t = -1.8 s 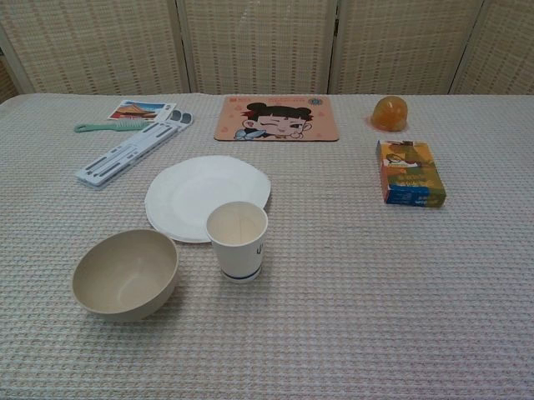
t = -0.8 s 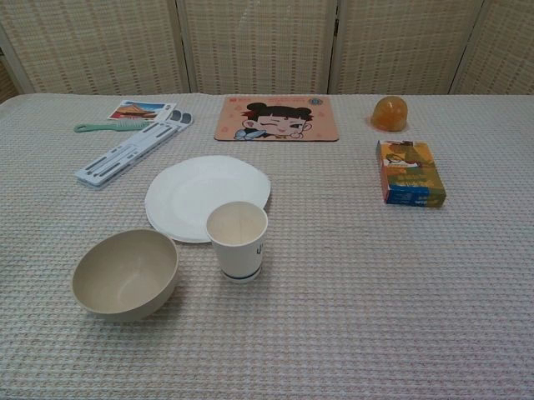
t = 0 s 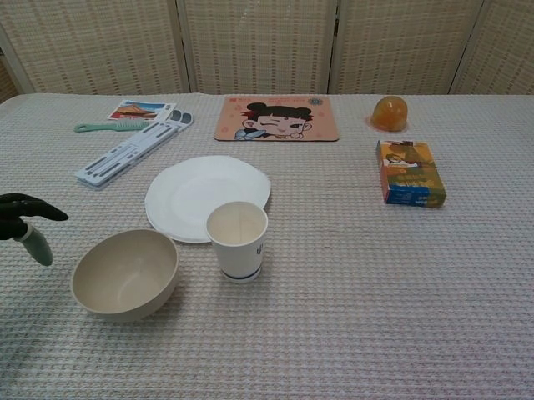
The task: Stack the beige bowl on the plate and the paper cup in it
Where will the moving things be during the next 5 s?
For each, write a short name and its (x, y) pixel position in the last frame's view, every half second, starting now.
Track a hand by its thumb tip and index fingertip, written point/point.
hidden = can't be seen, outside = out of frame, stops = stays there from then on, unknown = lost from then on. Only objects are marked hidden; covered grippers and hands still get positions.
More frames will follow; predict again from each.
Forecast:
beige bowl: (126, 276) (126, 276) (126, 276) (126, 276) (123, 273) (115, 255) (128, 212) (159, 174) (187, 167) (197, 173) (197, 177)
five-fingered robot hand: (0, 305)/(48, 264) (46, 313)/(78, 270) (64, 319)/(82, 284) (79, 324)/(85, 296) (87, 321)/(87, 303) (89, 300)/(85, 291) (103, 250)/(99, 241) (134, 204)/(132, 195) (165, 193)/(165, 184) (176, 196)/(178, 187) (177, 199)/(180, 190)

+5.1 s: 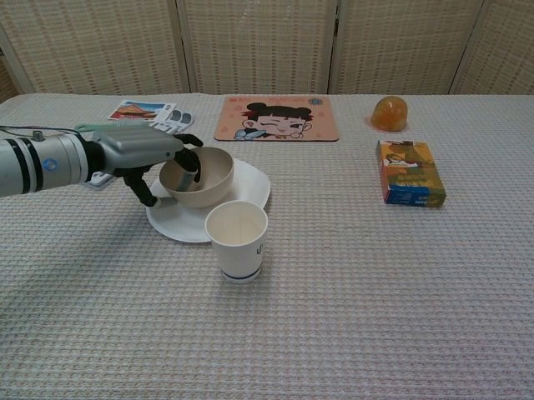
five-fingered robot hand: (177, 200)/(180, 191) (179, 194)/(192, 186) (172, 189)/(200, 173) (154, 154)/(189, 131) (84, 197)/(139, 143) (129, 236)/(184, 184) (168, 255)/(221, 207) (165, 244)/(226, 188) (184, 258)/(249, 199) (190, 256)/(254, 198) (194, 260)/(255, 206)

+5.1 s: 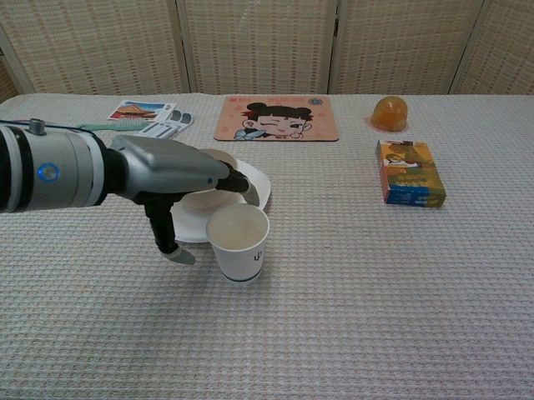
white paper cup: (239, 243) (235, 244) (229, 232) (229, 183) (216, 149) (199, 134) (193, 146) (189, 156) (185, 163) (197, 167) (198, 168)
five-fingered robot hand: (194, 261)/(255, 208) (202, 262)/(251, 214) (205, 249)/(245, 206) (206, 201)/(242, 157) (195, 162)/(223, 121) (181, 148)/(203, 108) (176, 159)/(197, 121) (172, 169)/(193, 131) (170, 179)/(189, 141) (177, 177)/(202, 140) (174, 168)/(205, 132)

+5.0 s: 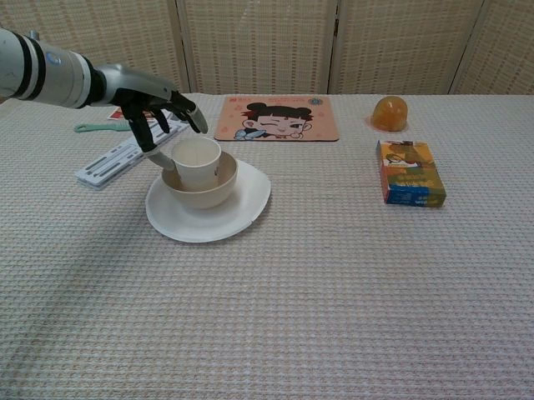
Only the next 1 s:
five-fingered robot hand: (174, 168)/(205, 132) (127, 122)/(168, 60) outside

